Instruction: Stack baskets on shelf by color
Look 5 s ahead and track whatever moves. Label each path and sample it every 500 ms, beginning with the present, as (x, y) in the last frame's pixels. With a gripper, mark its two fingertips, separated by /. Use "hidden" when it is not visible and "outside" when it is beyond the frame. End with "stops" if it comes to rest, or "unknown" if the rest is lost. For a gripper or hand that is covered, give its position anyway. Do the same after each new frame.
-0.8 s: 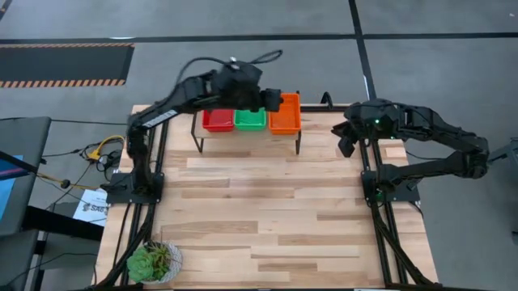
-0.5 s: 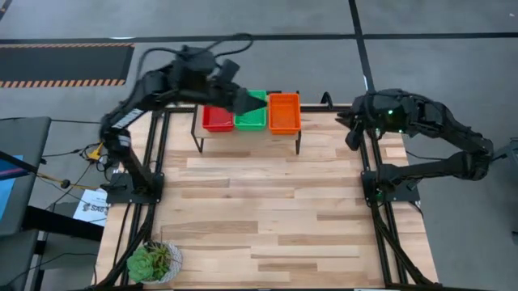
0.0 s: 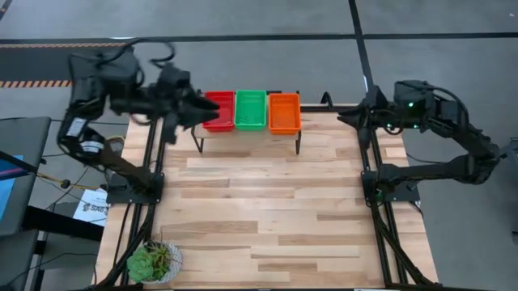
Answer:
robot's left gripper: (225, 104)/(225, 111) (204, 126)/(202, 134) (212, 145)/(210, 151) (205, 157)/(202, 162) (194, 161)/(192, 166) (199, 167)/(197, 172) (200, 168)/(197, 174) (202, 166)/(201, 172) stops
robot's right gripper: (337, 118)/(339, 113) (343, 123)/(343, 119) (331, 135)/(331, 131) (339, 134)/(339, 131) (339, 143)/(339, 140) (329, 153)/(329, 150) (324, 162)/(324, 158) (323, 152)/(324, 149) stops

